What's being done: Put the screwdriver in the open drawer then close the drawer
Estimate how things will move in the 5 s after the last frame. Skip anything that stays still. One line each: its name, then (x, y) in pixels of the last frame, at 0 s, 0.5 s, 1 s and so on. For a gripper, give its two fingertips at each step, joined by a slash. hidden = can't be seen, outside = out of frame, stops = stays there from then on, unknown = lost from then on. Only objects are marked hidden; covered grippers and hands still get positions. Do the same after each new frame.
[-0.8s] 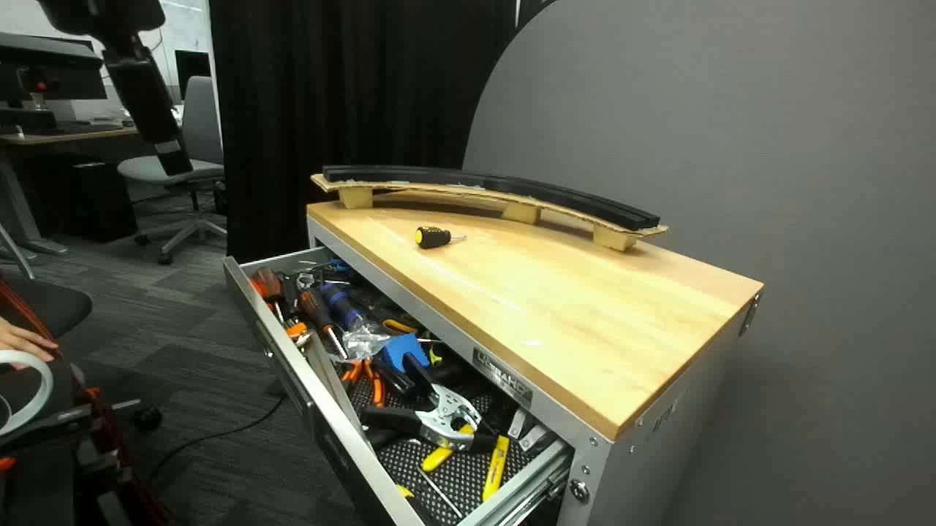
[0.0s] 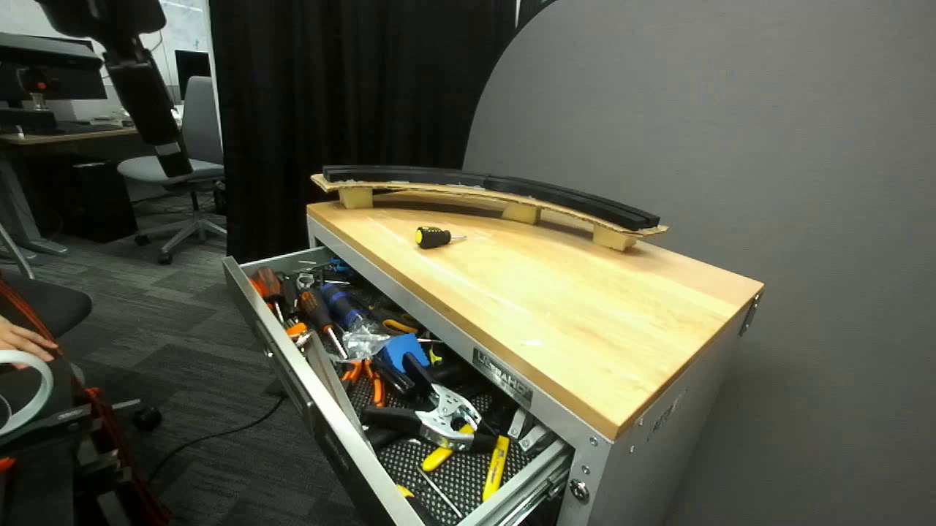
gripper: (183, 173)/(169, 139) (210, 162)/(197, 130) (314, 163)/(295, 145) (407, 173)/(383, 165) (436, 206)/(414, 195) (451, 213)/(429, 203) (444, 218)/(423, 208) (444, 217)/(423, 206) (439, 226)/(418, 216) (446, 234)/(432, 225) (437, 248)/(430, 242)

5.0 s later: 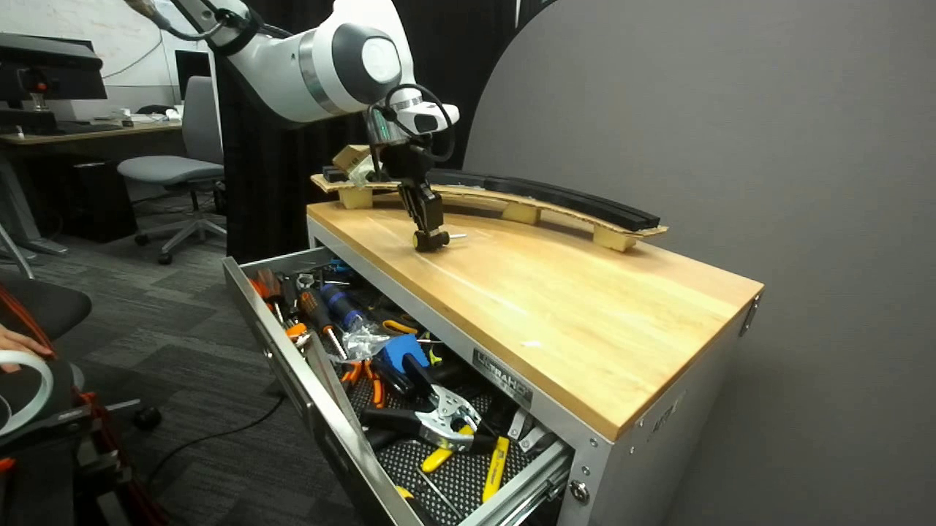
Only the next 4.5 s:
stubby black and yellow screwdriver: (436, 240) (404, 228) (338, 272) (328, 307) (319, 338) hidden hidden hidden hidden hidden
black metal tool drawer: (380, 394) (380, 394) (380, 394) (380, 394) (383, 394) (402, 389) (422, 385) (438, 380) (443, 376) (448, 372)
gripper: (437, 248)/(430, 242) (406, 234)/(398, 230) (337, 280)/(330, 276) (314, 296)/(304, 284) (248, 336)/(235, 318) (253, 347)/(248, 341) (297, 330)/(297, 330) (352, 309)/(352, 309) (376, 299)/(375, 298) (377, 266)/(366, 256)

